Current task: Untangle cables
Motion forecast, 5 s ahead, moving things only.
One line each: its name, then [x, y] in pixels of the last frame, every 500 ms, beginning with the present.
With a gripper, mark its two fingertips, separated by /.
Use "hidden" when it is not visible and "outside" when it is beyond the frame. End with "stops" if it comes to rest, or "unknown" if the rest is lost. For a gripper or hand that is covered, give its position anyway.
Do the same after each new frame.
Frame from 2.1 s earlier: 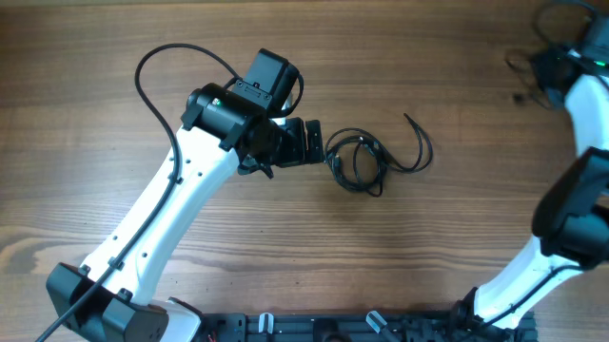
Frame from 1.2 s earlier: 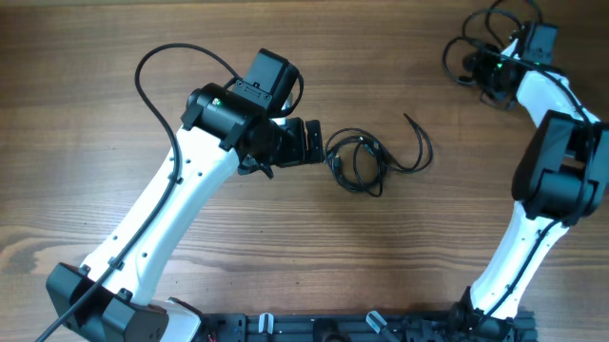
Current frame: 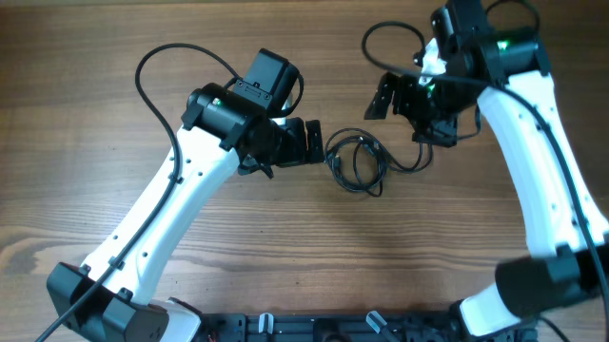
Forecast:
long thick black cable: [376, 159] [376, 159] [376, 159] [378, 159] [378, 160] [367, 157] [340, 146] [352, 140] [369, 132] [387, 125] [395, 112]
thin black USB cable: [356, 162] [356, 162] [356, 162] [357, 162] [356, 164] [343, 165] [299, 164] [279, 161] [285, 158] [291, 156] [295, 154]
robot's left gripper: [269, 161]/[319, 153] [198, 158]/[240, 129] [265, 164]/[314, 153] [340, 167]/[367, 165] [351, 171]/[356, 171] [342, 178]/[342, 178] [274, 172]/[275, 172] [250, 171]/[253, 170] [250, 168]/[250, 168] [241, 172]/[259, 164] [268, 143]/[304, 130]
robot's right gripper: [366, 116]/[412, 137] [384, 108]/[438, 121] [404, 123]/[450, 136] [419, 134]/[451, 146] [397, 150]/[421, 155] [405, 150]/[407, 150] [407, 99]/[408, 100] [469, 54]/[470, 54] outside outside [488, 10]/[489, 11]

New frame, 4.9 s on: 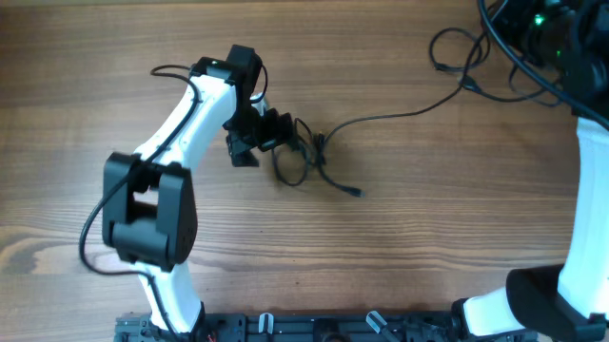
long thick black cable: [400, 119] [381, 92] [366, 71] [366, 68] [368, 68] [375, 68] [366, 68] [347, 84] [344, 87] [321, 102] [309, 108]
thin black USB cable: [295, 154] [297, 155] [298, 157] [298, 157] [304, 156] [336, 150] [342, 144] [315, 143] stops
robot's left gripper: [259, 166]/[296, 150] [320, 128]/[354, 118] [304, 96]/[350, 102] [312, 76]/[349, 98] [326, 78]/[327, 79] [316, 40]/[316, 40] [268, 35]/[269, 35] [236, 56]/[236, 56] [255, 71]/[256, 71] [242, 65]/[242, 65] [213, 67]/[214, 67]
robot's right gripper: [503, 4]/[503, 5] outside outside outside outside outside [472, 29]/[473, 30] [447, 43]/[448, 44] [446, 51]/[447, 52] [388, 85]/[389, 85] [328, 97]/[329, 97]

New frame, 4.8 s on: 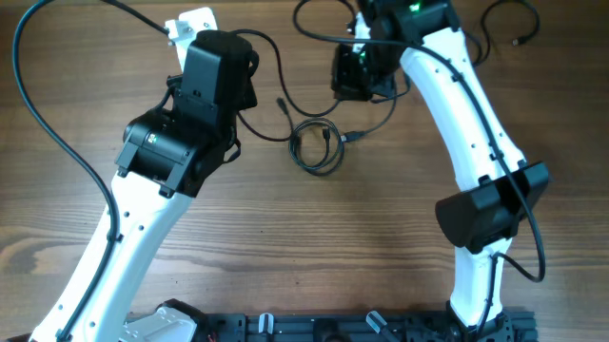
long thick black cable: [306, 100] [312, 120] [309, 136] [324, 98] [347, 83] [408, 154] [428, 183] [427, 184] [428, 184] [455, 181] [471, 164]
thin black USB cable: [316, 146] [316, 146] [312, 148] [307, 148] stops
robot's left gripper: [217, 65]/[217, 65] [220, 85]/[221, 85] [221, 101]/[221, 101] [214, 84]/[214, 84] [281, 71]/[281, 71] [348, 134]/[362, 134] [311, 139]/[362, 139] [208, 133]/[252, 111] [154, 153]/[192, 119] stops
robot's right gripper: [335, 95]/[336, 95] [359, 103]/[360, 104] [337, 146]/[337, 146] [355, 116]/[355, 116] [465, 65]/[465, 65] [523, 108]/[528, 112] [460, 109]/[496, 135] [326, 182]/[359, 176] [327, 212]/[343, 206] [360, 198]/[361, 198] [430, 95]/[431, 96]

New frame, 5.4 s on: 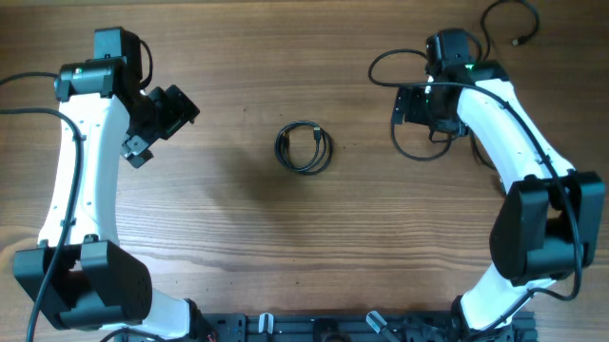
long thick black cable: [481, 148] [481, 148] [489, 135] [498, 122] [501, 115] [504, 121] [505, 121] stops
robot's right gripper: [399, 117]/[443, 126] [565, 132]/[595, 174] [551, 156]/[562, 174] [579, 124]/[579, 125] [584, 91]/[585, 91] [556, 86]/[578, 112] [402, 111]/[442, 117] [420, 137]/[421, 137] [426, 113]/[469, 119] [558, 117]/[578, 140] [550, 91]/[566, 117]

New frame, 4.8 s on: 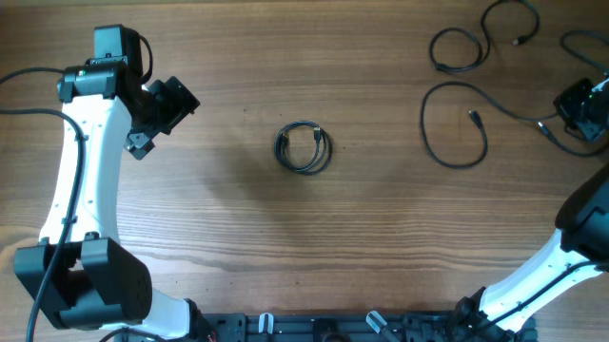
thin black USB cable: [304, 148] [304, 148] [304, 148] [300, 147] [280, 141] [260, 142] [265, 152] [275, 160] [280, 164] [268, 151] [283, 158]
robot's left gripper: [156, 143]/[192, 110] [156, 142]/[192, 109] [174, 160]/[210, 128] [174, 162]/[210, 130] [191, 159]/[227, 130] [224, 143]/[259, 126] [199, 136]/[200, 135] [234, 134]/[257, 127] [215, 138]/[236, 129] [246, 132]/[248, 132] [240, 143]/[240, 143]
robot's right gripper: [561, 109]/[562, 110] [552, 75]/[574, 115] [316, 127]/[348, 133] [302, 161]/[318, 165] [299, 135]/[300, 135] [277, 139]/[278, 139] [296, 152]/[296, 152] [280, 147]/[280, 148] [286, 150]/[286, 150] [275, 141]/[275, 141] [335, 150]/[335, 150]

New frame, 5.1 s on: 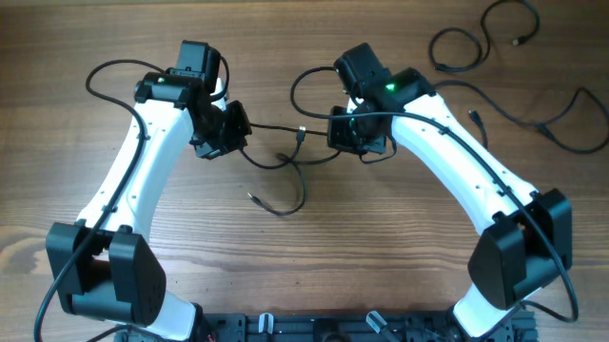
thin black USB cable: [287, 161] [183, 165] [296, 111] [294, 128] [276, 148] [255, 166] [238, 181] [237, 180] [241, 170] [271, 132] [300, 124]
robot's left gripper: [241, 143]/[241, 143] [183, 138]/[183, 138] [277, 95]/[277, 95] [257, 111]/[257, 111] [301, 116]/[302, 116] [196, 132]/[196, 132] [193, 135]/[194, 135] [193, 134]/[193, 134] [193, 133]/[193, 133] [198, 149]/[198, 149] [205, 152]/[205, 152]
robot's right gripper: [344, 146]/[346, 146] [388, 119]/[401, 124] [327, 118]/[361, 129] [327, 124]/[355, 133] [339, 140]/[371, 146] [413, 130]/[446, 142] [293, 152]/[316, 148] [232, 193]/[266, 196] [243, 206]/[245, 207] [370, 140]/[370, 140] [404, 124]/[404, 124]

